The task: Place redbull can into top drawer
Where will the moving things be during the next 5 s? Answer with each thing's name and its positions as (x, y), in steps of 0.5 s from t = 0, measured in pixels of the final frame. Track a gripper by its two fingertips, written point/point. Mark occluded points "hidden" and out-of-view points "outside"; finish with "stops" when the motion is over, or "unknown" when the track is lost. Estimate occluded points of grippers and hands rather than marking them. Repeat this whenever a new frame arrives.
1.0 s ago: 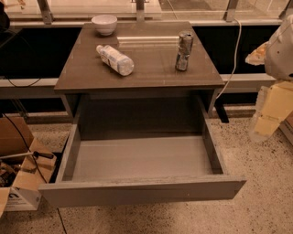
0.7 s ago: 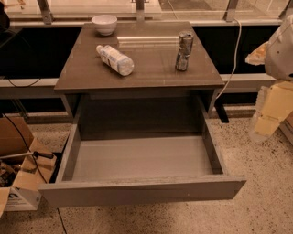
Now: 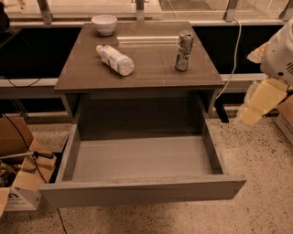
silver redbull can: (184, 51) (184, 51) (184, 51) (184, 51) (184, 51) (184, 51) (184, 51) (184, 51) (184, 51) (187, 51) (196, 51)
robot gripper: (239, 126)/(249, 58) (229, 111)/(244, 52) (224, 101)/(241, 48) (210, 93)/(239, 49) (199, 76)/(232, 45) (191, 61)/(223, 41) (183, 53)/(213, 37) (175, 50)/(201, 35) (173, 48)/(189, 36) (183, 47)/(187, 39) (190, 46)/(195, 38)

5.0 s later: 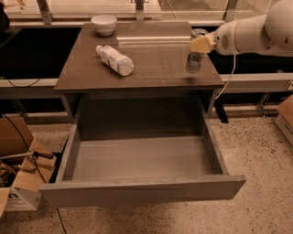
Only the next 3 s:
silver redbull can: (196, 51) (194, 73) (189, 84) (185, 100) (182, 117) (186, 130) (188, 135)
robot gripper: (190, 46)/(195, 38) (186, 67)/(192, 58) (181, 79)/(187, 70) (178, 96)/(184, 88) (176, 114)/(183, 106) (181, 128)/(187, 120) (182, 134)/(189, 126)

